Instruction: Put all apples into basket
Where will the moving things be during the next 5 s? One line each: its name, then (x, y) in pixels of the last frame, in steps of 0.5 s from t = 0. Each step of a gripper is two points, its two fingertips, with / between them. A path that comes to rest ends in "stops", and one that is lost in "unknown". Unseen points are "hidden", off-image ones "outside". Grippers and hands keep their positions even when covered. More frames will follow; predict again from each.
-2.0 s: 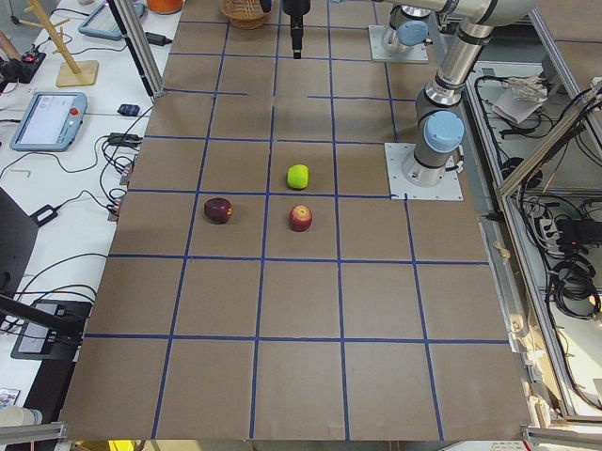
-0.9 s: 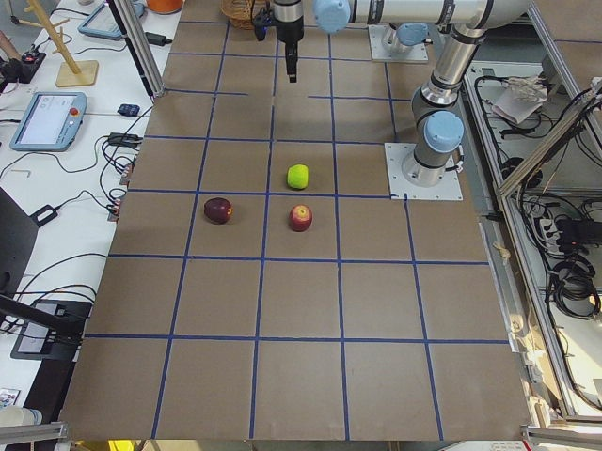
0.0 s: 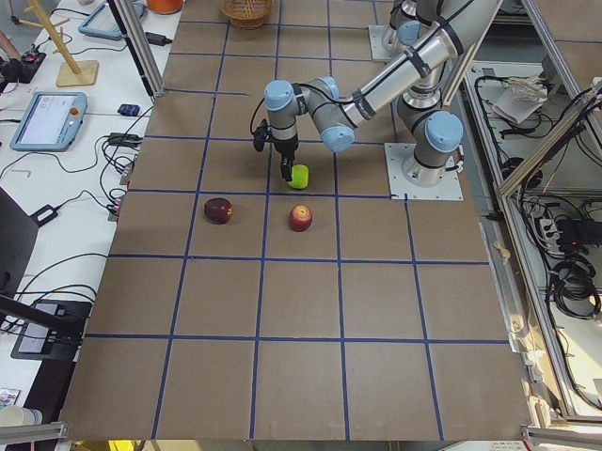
green apple: (298, 177) (298, 177) (294, 155) (287, 116) (282, 87) stops
robot's left gripper: (289, 180)/(292, 160) (303, 189)/(304, 170) (297, 181)/(297, 164) (288, 132)/(285, 116) (288, 97)/(287, 80) (287, 97)/(286, 79) (277, 99)/(274, 79) (281, 146)/(282, 126) (280, 198)/(285, 176) (290, 223)/(294, 201) (299, 232)/(302, 210)
robot's right gripper: outside outside outside outside outside outside (277, 5)/outside (278, 29)/(284, 19) (286, 64)/(292, 52) (284, 84)/(289, 71) (282, 93)/(287, 81)

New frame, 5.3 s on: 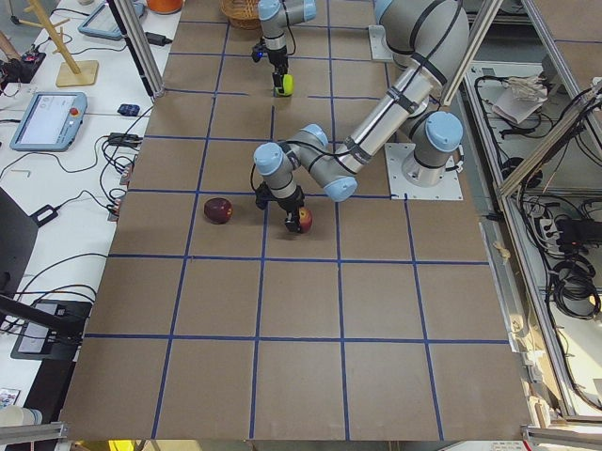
red-yellow apple: (300, 219) (289, 174) (277, 129) (275, 99) (276, 90) (276, 90) hidden hidden hidden (275, 91) (274, 91)
dark red apple: (217, 210) (217, 210) (217, 210) (217, 210) (217, 210) (217, 210) (217, 210) (217, 210) (217, 210) (219, 206) (222, 197)
robot's left gripper: (300, 232)/(303, 212) (287, 208)/(290, 189) (275, 143)/(273, 126) (280, 102)/(275, 88) (281, 97)/(275, 84) (268, 94)/(262, 77) (241, 130)/(237, 111) (222, 171)/(221, 150) (201, 193)/(212, 174) (216, 219)/(228, 198) (220, 217)/(230, 201)
robot's right gripper: (282, 94)/(286, 82) (262, 61)/(267, 51) (245, 7)/outside outside outside outside (248, 4)/outside (255, 42)/(259, 31) (270, 76)/(276, 64) (274, 91)/(280, 79) (272, 99)/(279, 87)

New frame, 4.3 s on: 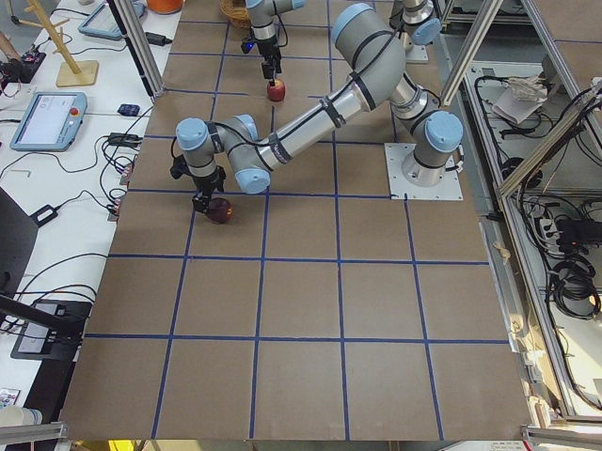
red-yellow apple: (276, 90) (274, 91) (273, 92) hidden hidden hidden hidden (247, 3) stops
dark red apple: (217, 210) (221, 201) (225, 192) (244, 148) (264, 105) (273, 91) (278, 92) (282, 92) stops
robot's left gripper: (209, 213)/(221, 193) (218, 220)/(230, 200) (227, 202)/(235, 185) (255, 153)/(258, 137) (272, 111)/(270, 97) (287, 94)/(284, 81) (288, 95)/(283, 79) (284, 79)/(279, 61) (299, 63)/(295, 45) (305, 66)/(304, 47) (300, 67)/(299, 47)
robot's right gripper: (273, 87)/(280, 76) (274, 96)/(280, 84) (269, 98)/(275, 89) (255, 54)/(262, 46) (249, 5)/outside outside (247, 3)/outside (247, 1)/outside outside (264, 30)/(263, 19) (277, 71)/(276, 58)

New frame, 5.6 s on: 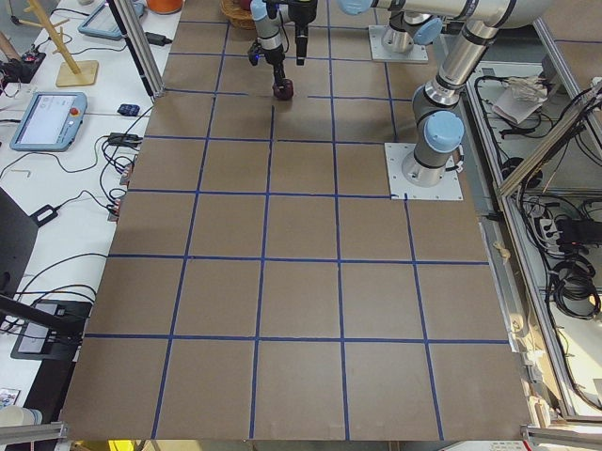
dark red apple: (283, 89) (279, 84) (271, 66) (252, 14) (248, 6) stops
robot's right gripper: (283, 93)/(283, 81) (283, 99)/(284, 88) (269, 81)/(272, 71) (249, 23)/(252, 14) (246, 0)/outside (244, 10)/(245, 0) (246, 11)/outside outside outside outside outside

